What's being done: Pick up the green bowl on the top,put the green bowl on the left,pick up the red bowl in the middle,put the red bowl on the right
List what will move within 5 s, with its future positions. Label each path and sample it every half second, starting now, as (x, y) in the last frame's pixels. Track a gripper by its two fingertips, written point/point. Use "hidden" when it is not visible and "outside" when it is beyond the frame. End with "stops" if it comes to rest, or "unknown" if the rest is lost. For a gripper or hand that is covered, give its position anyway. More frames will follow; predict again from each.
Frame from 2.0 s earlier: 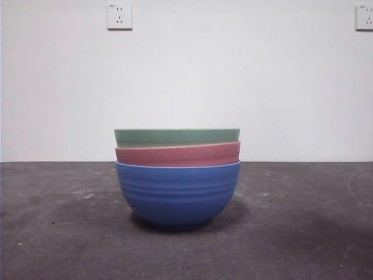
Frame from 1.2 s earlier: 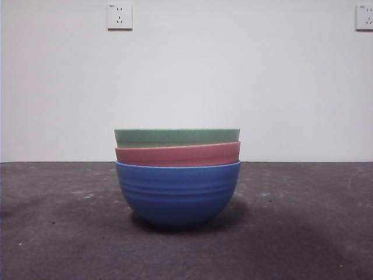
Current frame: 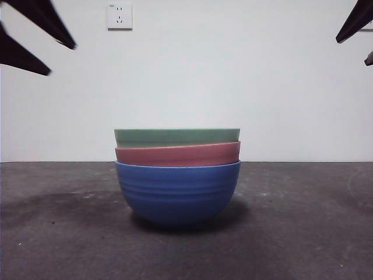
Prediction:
green bowl: (177, 163) (177, 163) (176, 162) (173, 159) (175, 147) (168, 89) (68, 113) (52, 176) (53, 189) stops
left gripper: (50, 73)/(75, 47) (113, 112)/(140, 105) (114, 137)/(135, 135) (125, 137)/(132, 135) (129, 124)/(135, 123) (117, 66)/(124, 65) (20, 89)/(23, 89) (3, 156)/(10, 156) (2, 156)/(29, 150) (7, 55)/(38, 37) (2, 24)/(35, 1)
right gripper: (337, 41)/(365, 63) (343, 48)/(371, 71) (343, 49)/(371, 71) (343, 50)/(371, 71) (343, 50)/(371, 71) (343, 50)/(371, 71) (343, 50)/(371, 71) (342, 48)/(370, 70) (318, 44)/(351, 71) (247, 76)/(283, 90) (225, 136)/(248, 141)

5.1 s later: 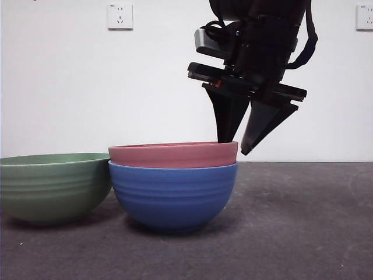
red bowl: (173, 177) (181, 176) (181, 172) (206, 141) (293, 105) (306, 174) (299, 189) stops
right gripper: (224, 149)/(244, 153) (229, 149)/(235, 149) (228, 145)/(234, 144) (251, 112)/(257, 111) (334, 72)/(340, 71) (347, 147)/(354, 146) (321, 140)/(350, 142) outside outside outside outside

